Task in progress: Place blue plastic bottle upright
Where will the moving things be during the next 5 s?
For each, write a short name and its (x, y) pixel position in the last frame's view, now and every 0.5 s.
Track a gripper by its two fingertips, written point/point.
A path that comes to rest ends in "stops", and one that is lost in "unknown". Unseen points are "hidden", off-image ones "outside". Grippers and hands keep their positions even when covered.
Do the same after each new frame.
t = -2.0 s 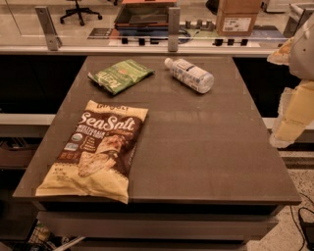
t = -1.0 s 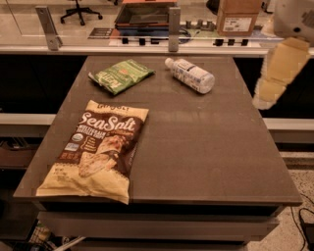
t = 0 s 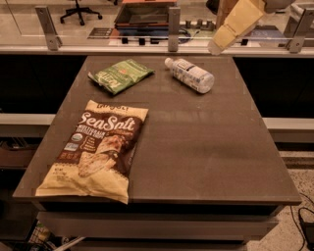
robot gripper with yellow fingers: (213, 50)/(259, 24) (195, 53)/(246, 36) (188, 56)/(241, 43) (178, 50)/(235, 38) (167, 48)/(223, 34) (165, 59)/(219, 46) (169, 66)/(219, 52) (171, 66)/(219, 47) (172, 68)/(216, 47) (170, 78)/(211, 57) (173, 85)/(207, 68)

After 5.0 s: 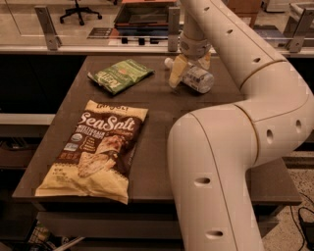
clear plastic bottle with white cap: (190, 76) (188, 75) (186, 75) (186, 75) (191, 72) (198, 67) (203, 58) (205, 49) (209, 38) (210, 35) (207, 33)
robot gripper with yellow fingers: (173, 85)/(207, 68) (178, 83)/(201, 69) (179, 81)/(199, 69) (179, 81)/(199, 69) (182, 78)/(203, 66) (188, 72)/(209, 61) (192, 66)/(212, 55) (196, 56)/(212, 46) (201, 48)/(214, 37) (203, 45)/(215, 34) (200, 44)/(212, 33)

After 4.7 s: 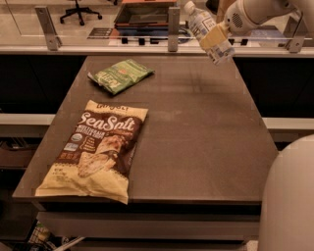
clear plastic bottle with white cap: (210, 34) (205, 32) (201, 31) (196, 29) (193, 32) (192, 37) (194, 42) (196, 45) (196, 46) (195, 47) (194, 48)
robot gripper with yellow fingers: (202, 45)/(214, 34) (198, 44)/(211, 32) (194, 43)/(206, 31) (189, 41)/(200, 30) (185, 44)/(196, 33) (184, 49)/(194, 38) (187, 53)/(196, 44) (188, 56)/(197, 46) (188, 58)/(198, 47) (187, 60)/(198, 49) (186, 60)/(197, 50)

